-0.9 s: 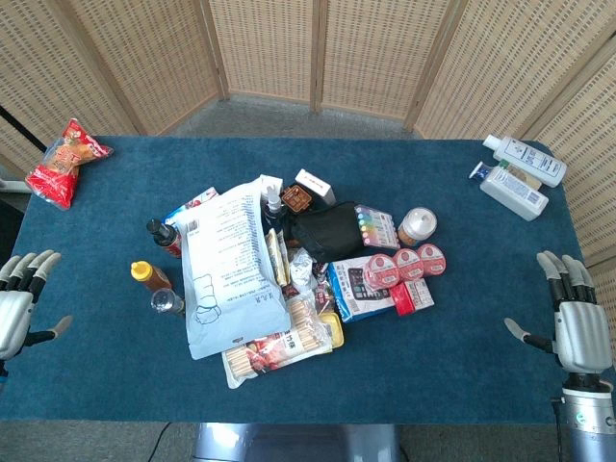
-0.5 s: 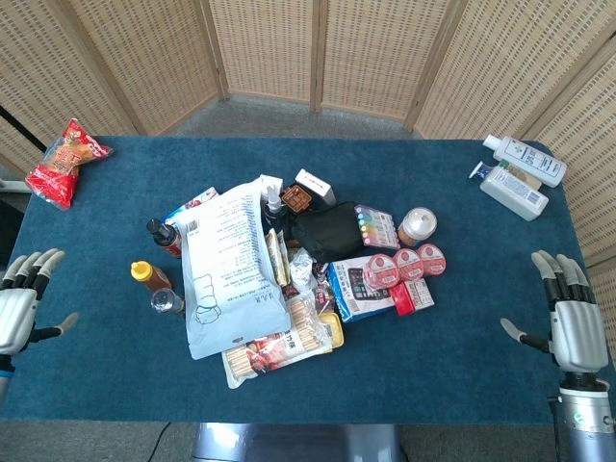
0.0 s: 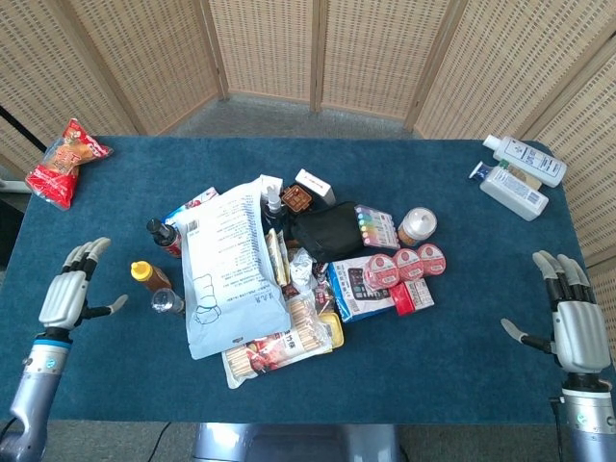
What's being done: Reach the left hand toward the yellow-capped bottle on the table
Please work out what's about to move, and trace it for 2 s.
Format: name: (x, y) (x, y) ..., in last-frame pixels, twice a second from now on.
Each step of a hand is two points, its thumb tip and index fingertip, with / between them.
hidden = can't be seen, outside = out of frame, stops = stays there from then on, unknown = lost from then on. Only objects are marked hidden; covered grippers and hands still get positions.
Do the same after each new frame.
yellow-capped amber bottle: (151, 276) (151, 276) (151, 280) (145, 279) (133, 273)
left hand: (126, 296)/(109, 241) (152, 296)/(141, 239) (157, 294)/(151, 238) (158, 286)/(151, 245) (154, 275)/(142, 263)

